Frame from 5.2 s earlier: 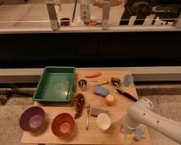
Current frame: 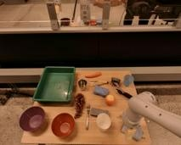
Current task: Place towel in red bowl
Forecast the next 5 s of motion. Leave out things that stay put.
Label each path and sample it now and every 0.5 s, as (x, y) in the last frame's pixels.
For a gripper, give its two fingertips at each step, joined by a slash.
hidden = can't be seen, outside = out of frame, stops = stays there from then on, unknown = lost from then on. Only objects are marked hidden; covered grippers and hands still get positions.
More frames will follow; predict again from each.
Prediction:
robot's right gripper: (127, 139)/(117, 117) (127, 138)/(117, 117) (128, 137)/(118, 116) (129, 137)/(118, 116) (129, 136)/(118, 116) (129, 136)/(118, 115) (129, 136)/(119, 115) stops

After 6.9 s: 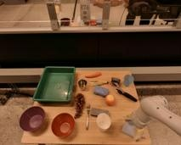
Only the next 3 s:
robot's right gripper: (135, 137)/(123, 117) (136, 137)/(125, 117) (137, 137)/(126, 117) (134, 133)/(128, 122) (133, 130)/(129, 124) (132, 129)/(130, 124) (131, 127)/(130, 126)

